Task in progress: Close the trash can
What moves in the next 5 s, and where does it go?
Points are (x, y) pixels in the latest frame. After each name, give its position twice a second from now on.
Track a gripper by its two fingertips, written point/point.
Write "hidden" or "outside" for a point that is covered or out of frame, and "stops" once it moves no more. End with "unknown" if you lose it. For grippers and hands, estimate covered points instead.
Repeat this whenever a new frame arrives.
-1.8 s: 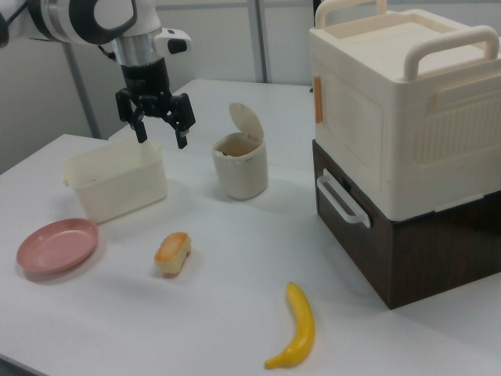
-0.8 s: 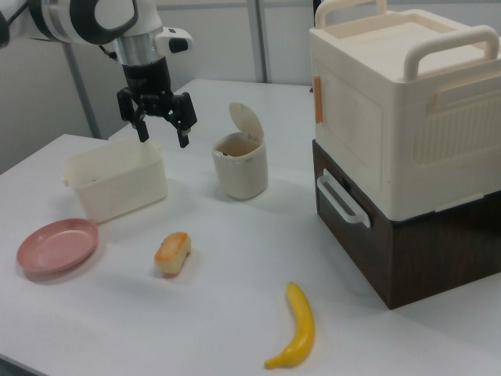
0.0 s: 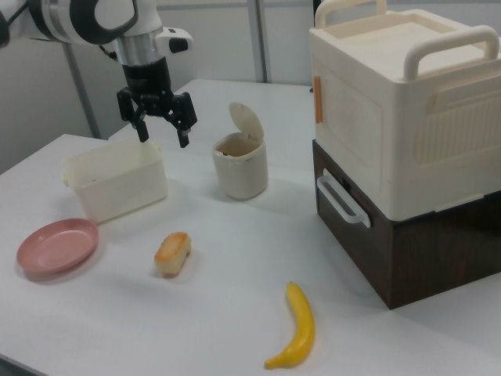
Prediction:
gripper: (184, 145)/(148, 140) (184, 145)/(148, 140) (184, 145)/(148, 140) (184, 146)/(148, 141) (195, 155)/(159, 150) (215, 158)/(188, 157) (224, 147)/(224, 147) (240, 115)/(239, 115) (233, 99)/(233, 99) (242, 106)/(242, 106) (249, 80)/(249, 80)

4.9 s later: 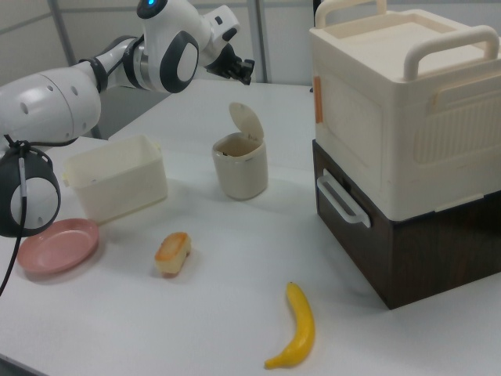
gripper: (249, 81)/(249, 81) (254, 80)/(254, 80) (254, 87)/(254, 87) (251, 92)/(250, 92) (254, 104)/(253, 104) (253, 108)/(253, 108) (251, 112)/(251, 112) (247, 118)/(247, 118) (239, 124)/(239, 124) (237, 130)/(236, 130) (235, 134)/(235, 134)

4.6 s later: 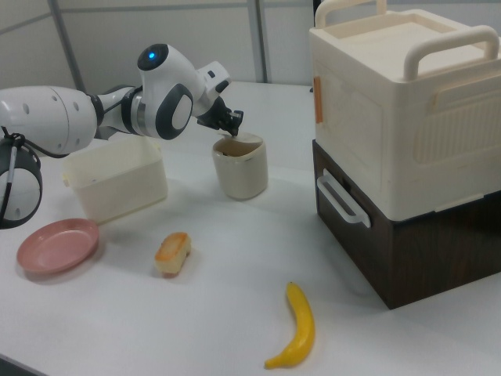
gripper: (236, 132)/(236, 132) (235, 135)/(234, 135) (231, 145)/(231, 145) (231, 151)/(231, 151) (231, 153)/(230, 153) (231, 152)/(230, 152) (232, 137)/(232, 137) (232, 135)/(231, 135) (201, 120)/(200, 120) (149, 117)/(149, 117) (132, 130)/(132, 130)

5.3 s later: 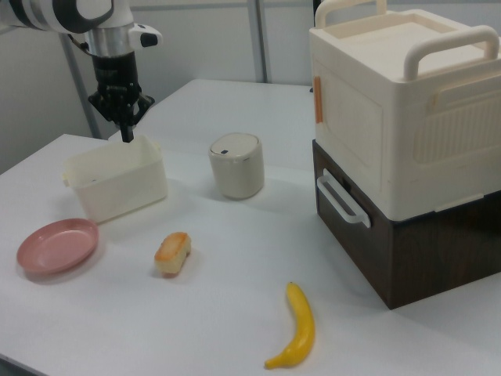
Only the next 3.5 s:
gripper: (130, 140)/(129, 140) (148, 149)/(148, 149) (155, 147)/(154, 146) (173, 141)/(147, 133) (176, 127)/(144, 118) stops

